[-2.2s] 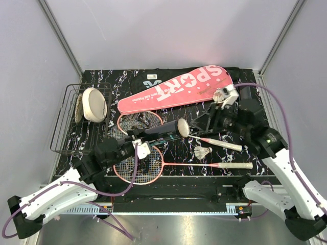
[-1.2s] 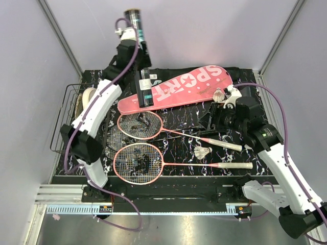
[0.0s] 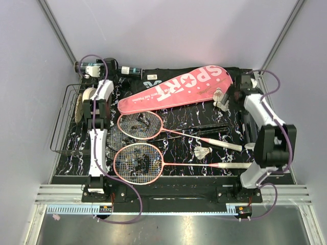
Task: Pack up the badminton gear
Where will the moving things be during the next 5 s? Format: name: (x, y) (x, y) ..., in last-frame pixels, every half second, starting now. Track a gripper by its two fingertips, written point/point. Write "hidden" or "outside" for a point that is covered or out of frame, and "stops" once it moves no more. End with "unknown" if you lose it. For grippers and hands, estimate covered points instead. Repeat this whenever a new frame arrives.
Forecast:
black shuttlecock tube: (247, 116) (247, 116) (242, 104) (236, 88) (229, 71) (193, 95) (177, 108) (166, 118) (151, 130) (150, 132) (150, 133)
clear round tube lid: hidden hidden hidden hidden (256, 34) (224, 56) (209, 70) (199, 85) (187, 104) stops
robot's left gripper: (108, 76)/(108, 62) (115, 73)/(115, 59) (152, 54)/(156, 40) (163, 72)/(174, 71) (183, 82)/(194, 85) (192, 83)/(201, 94) (192, 91)/(199, 101) (163, 111)/(170, 122) (161, 118)/(167, 130) stops
robot's right gripper: (226, 105)/(241, 112) (240, 92)/(256, 94) (238, 96)/(252, 96) (245, 87)/(256, 87) (232, 51)/(248, 53) (199, 79)/(207, 83) (196, 81)/(202, 86) (194, 94)/(204, 93) (186, 103)/(189, 101) (184, 109)/(185, 108) (184, 106)/(184, 106)

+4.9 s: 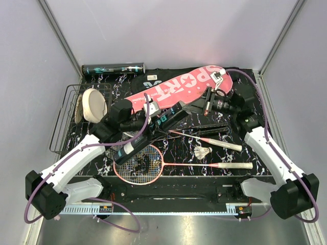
black shuttlecock tube: (150, 133) (149, 131) (148, 127) (148, 127) (149, 127) (150, 128) (151, 130) (150, 132) (150, 132) (148, 130) (146, 130)
clear round tube lid: (184, 106) (207, 104) (241, 126) (241, 126) (241, 126) (241, 126) (241, 126) (241, 126) hidden (241, 126) (241, 126)
white feather shuttlecock: hidden (222, 105) (222, 105) (222, 105) (225, 106) (217, 108) (199, 111) (183, 119) hidden (177, 111) (175, 106)
robot's left gripper: (161, 121)/(166, 132) (159, 119)/(165, 130) (155, 111)/(163, 121) (155, 111)/(163, 121) (155, 112)/(164, 121) (158, 117)/(163, 129) (158, 123)/(161, 136) (159, 124)/(162, 138) (157, 123)/(161, 137) (154, 121)/(160, 133) (153, 115)/(160, 127)
robot's right gripper: (183, 108)/(183, 108) (200, 93)/(200, 93) (231, 103)/(231, 103) (230, 110)/(239, 117) (221, 105)/(222, 105) (216, 97)/(216, 97) (201, 114)/(201, 114) (180, 122)/(186, 120) (169, 116)/(175, 117) (211, 81)/(219, 89) (216, 93)/(220, 104)

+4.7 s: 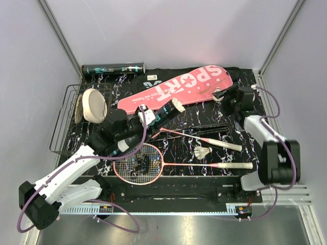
black shuttlecock tube: (146, 130) (146, 130) (146, 130) (147, 130) (149, 133) (148, 136) (147, 137) (145, 132) (140, 125) (140, 123) (144, 129)
white feather shuttlecock: (175, 107) (175, 105) (175, 106) (175, 113) (178, 121) hidden hidden hidden hidden hidden hidden
white feather shuttlecock: (219, 95) (217, 95) (216, 92) (209, 102) (196, 117) (182, 124) hidden (173, 112) (165, 102) (163, 99) (171, 114)
white feather shuttlecock: (202, 152) (202, 152) (202, 152) (202, 152) (202, 152) (202, 152) (202, 152) (202, 152) (202, 152) (206, 151) (211, 120)
robot's left gripper: (153, 117)/(160, 130) (153, 115)/(160, 128) (154, 116)/(160, 129) (152, 119)/(158, 132) (155, 124)/(159, 138) (157, 128)/(160, 142) (156, 128)/(160, 142) (152, 124)/(158, 138) (142, 114)/(151, 125) (140, 111)/(150, 122) (148, 121)/(155, 134)
robot's right gripper: (214, 94)/(219, 105) (216, 88)/(219, 98) (217, 87)/(217, 87) (206, 98)/(206, 98) (196, 120)/(196, 120) (185, 127)/(185, 126) (164, 130)/(171, 127) (185, 113)/(194, 115) (196, 142)/(212, 146) (203, 149)/(208, 148) (209, 123)/(209, 123)

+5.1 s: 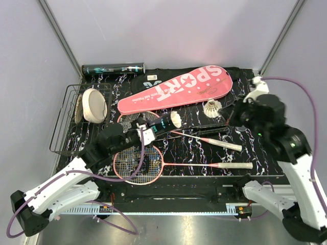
black shuttlecock tube: (146, 132) (147, 136) (146, 135) (145, 136) (143, 135) (145, 131) (145, 125) (145, 127) (146, 129) (147, 132) (147, 134)
clear round tube lid: (241, 126) (241, 126) (241, 126) (241, 126) hidden hidden (241, 126) (241, 126) (233, 119) (199, 109) (184, 123)
white feather shuttlecock: (174, 120) (178, 126) (176, 125) (176, 128) hidden hidden hidden hidden hidden hidden hidden
white feather shuttlecock: (212, 108) (187, 119) (187, 125) (184, 127) hidden (172, 117) (164, 102) (163, 104) (169, 114) (175, 124) (175, 127)
robot's left gripper: (150, 122)/(156, 136) (154, 126)/(158, 140) (153, 125)/(158, 139) (155, 128)/(159, 143) (155, 128)/(159, 142) (150, 121)/(157, 135) (147, 113)/(156, 126) (147, 115)/(156, 128) (150, 118)/(157, 133) (151, 125)/(155, 139) (151, 126)/(155, 141)
robot's right gripper: (218, 111)/(218, 111) (195, 119)/(195, 119) (196, 125)/(196, 125) (188, 125)/(191, 125) (166, 132)/(174, 130) (182, 112)/(196, 114) (237, 114)/(243, 119) (234, 121)/(240, 125) (235, 118)/(235, 118) (195, 107)/(195, 107) (180, 127)/(180, 127)

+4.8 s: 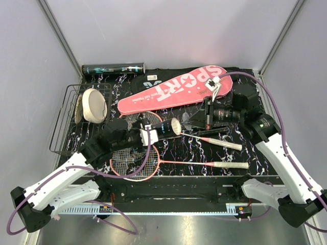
black shuttlecock tube: (147, 134) (147, 134) (147, 134) (146, 136) (144, 137) (144, 137) (144, 137) (145, 133) (150, 99) (134, 72) (118, 67)
clear round tube lid: (186, 121) (178, 128) (177, 128) (175, 129) (173, 130) (174, 128) (173, 128) (171, 119) (160, 55) (107, 49) (82, 61)
robot's left gripper: (151, 126)/(155, 140) (152, 127)/(155, 141) (152, 127)/(156, 142) (151, 128)/(154, 143) (150, 130)/(154, 145) (151, 129)/(156, 143) (151, 130)/(155, 144) (149, 132)/(154, 146) (149, 81)/(163, 87) (117, 70)/(122, 60) (106, 72)/(106, 62)
robot's right gripper: (185, 122)/(185, 122) (177, 130)/(177, 130) (174, 128)/(174, 128) (170, 129)/(171, 129) (169, 128)/(169, 128) (173, 130)/(173, 129) (173, 130)/(174, 130) (168, 128)/(169, 128) (216, 77)/(223, 84) (208, 95)/(218, 104) (191, 95)/(198, 106)

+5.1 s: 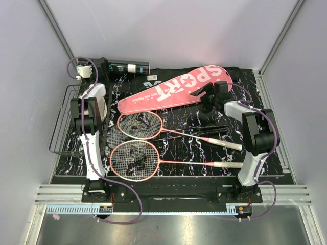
black shuttlecock tube: (113, 66) (111, 82) (110, 87) (110, 85) (109, 87) stops
clear round tube lid: (78, 64) hidden hidden (77, 84) (77, 85) stops
pink racket cover: (180, 89) (180, 90) (180, 90) (181, 90) (186, 98) (191, 107) (194, 109) (195, 110) (192, 113) (183, 119) (179, 122)
robot's left gripper: (103, 69)/(102, 59) (101, 67)/(101, 53) (132, 46)/(142, 41) (149, 69)/(160, 71) (163, 81)/(173, 81) (174, 106)/(183, 104) (152, 90)/(165, 86) (128, 106)/(142, 102) (134, 110)/(147, 108) (165, 111)/(173, 109) (166, 106)/(176, 103)
robot's right gripper: (191, 95)/(197, 107) (181, 92)/(189, 103) (185, 98)/(189, 109) (188, 100)/(188, 100) (201, 89)/(201, 89) (205, 99)/(207, 102) (191, 95)/(206, 103) (179, 102)/(191, 105) (186, 103)/(186, 103) (181, 97)/(181, 97) (175, 110)/(175, 110)

